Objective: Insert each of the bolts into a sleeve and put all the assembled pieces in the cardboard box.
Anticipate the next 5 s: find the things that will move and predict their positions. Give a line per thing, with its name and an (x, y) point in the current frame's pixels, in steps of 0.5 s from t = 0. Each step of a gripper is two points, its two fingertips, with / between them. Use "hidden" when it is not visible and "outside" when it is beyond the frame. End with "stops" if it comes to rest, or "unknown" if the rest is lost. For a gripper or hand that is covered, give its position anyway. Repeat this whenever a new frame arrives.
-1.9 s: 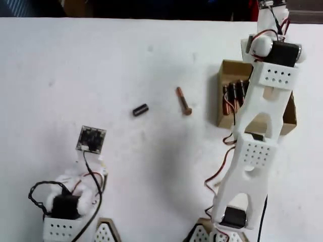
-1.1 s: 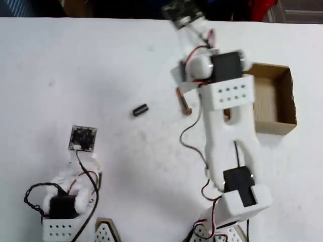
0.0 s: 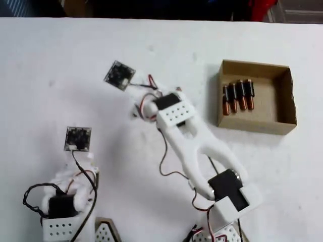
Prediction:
right gripper: (140, 109)/(147, 100) (140, 115)/(147, 106) (139, 114)/(147, 105) (138, 113)/(146, 103) (139, 114)/(148, 104) (141, 116)/(148, 106) (143, 121)/(146, 110) (144, 120)/(145, 111) (144, 119)/(145, 110) (150, 117)/(153, 110) (158, 114)/(163, 109)

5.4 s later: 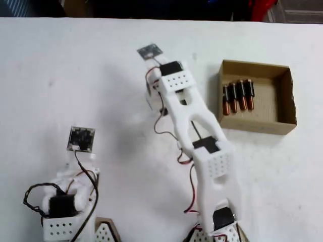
black sleeve: (167, 110) (165, 117) (165, 117) (166, 116) (179, 100) hidden (209, 117) (207, 129) (206, 135) (213, 135) (221, 134)
left gripper: (85, 156)/(89, 157) (85, 156)/(89, 157) (85, 156)/(89, 157) (85, 156)/(89, 157) (84, 155)/(89, 156) (84, 155)/(89, 156) (82, 152)/(87, 153) (80, 146)/(85, 146) (79, 135)/(84, 136) (100, 116)/(105, 118) (129, 99)/(133, 101)
right gripper: (164, 112)/(172, 109) (162, 119)/(170, 115) (161, 119)/(170, 115) (163, 118)/(171, 115) (175, 102)/(184, 99) (204, 96)/(214, 93) (204, 118)/(215, 115) (202, 130)/(212, 127) (201, 136)/(211, 133) (208, 136)/(218, 133) (216, 135)/(226, 133)

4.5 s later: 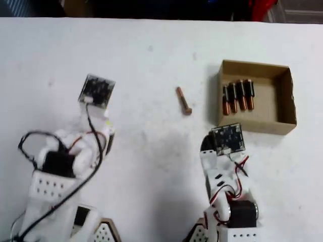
black sleeve: (213, 135) (221, 134) (226, 134) stops
copper-colored bolt: (184, 101) (184, 101) (184, 101) (184, 101) (184, 101) (182, 102) (179, 102) (176, 102) (171, 108) (157, 112) (143, 112)
left gripper: (100, 116)/(105, 118) (129, 99)/(133, 101) (151, 92)/(156, 94) (167, 94)/(174, 95) (173, 101)/(192, 99) (176, 104)/(194, 102) (175, 105)/(187, 103) (174, 105)/(180, 104) (169, 114)/(175, 114) (153, 118)/(159, 119) (138, 117)/(144, 120)
right gripper: (208, 136)/(218, 133) (216, 135)/(226, 133) (221, 135)/(231, 134) stops

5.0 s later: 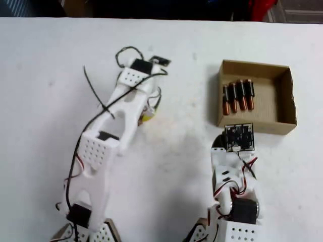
copper-colored bolt: (143, 112) (138, 113) (129, 120) (117, 124) (114, 122) (114, 123) (115, 126) (116, 128) (116, 121) (116, 119) (117, 126)
left gripper: (138, 117)/(144, 120) (132, 117)/(138, 120) (124, 122)/(129, 127) (111, 126)/(115, 131) (108, 124)/(112, 129) (106, 124)/(109, 130) (107, 126)/(109, 133) (106, 127)/(108, 133) (106, 120)/(107, 127) (106, 116)/(107, 125) (105, 117)/(108, 132)

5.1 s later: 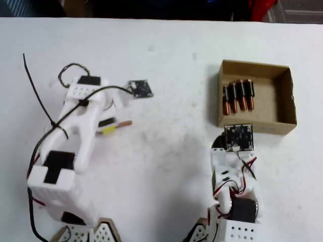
copper-colored bolt: (117, 126) (117, 126) (117, 126) (117, 126) (117, 122) (119, 110) (119, 110) (120, 107) (123, 102) stops
left gripper: (104, 116)/(108, 132) (103, 115)/(117, 131) (102, 125)/(109, 134) (101, 129)/(106, 136) (103, 127)/(108, 133) (106, 111)/(112, 116) (107, 111)/(112, 115) (108, 108)/(113, 112) (108, 100)/(113, 103) (104, 100)/(110, 101) (105, 106)/(110, 104)

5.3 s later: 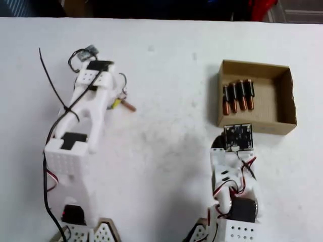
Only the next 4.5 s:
black sleeve: (225, 135) (225, 135) (225, 135) (225, 135) (225, 135) (225, 135) (225, 136) (219, 136) (190, 137) (172, 129)
copper-colored bolt: (123, 102) (123, 102) (123, 102) (123, 102) (121, 103) (120, 103) (118, 105) (117, 111) (119, 115) (117, 112)
left gripper: (107, 109)/(113, 106) (108, 106)/(124, 96) (109, 105)/(134, 88) (113, 105)/(133, 91) (113, 103)/(126, 94) (114, 101)/(120, 97) (113, 101)/(119, 98) (114, 103)/(121, 103) (117, 105)/(124, 106) (115, 100)/(122, 102)
right gripper: (220, 136)/(230, 135) (220, 136)/(230, 135) (220, 136)/(230, 135) (220, 136)/(230, 135) (220, 136)/(230, 135) (220, 136)/(230, 135) (220, 136)/(230, 135) (214, 138)/(224, 136) (185, 138)/(195, 134) (166, 129)/(176, 124)

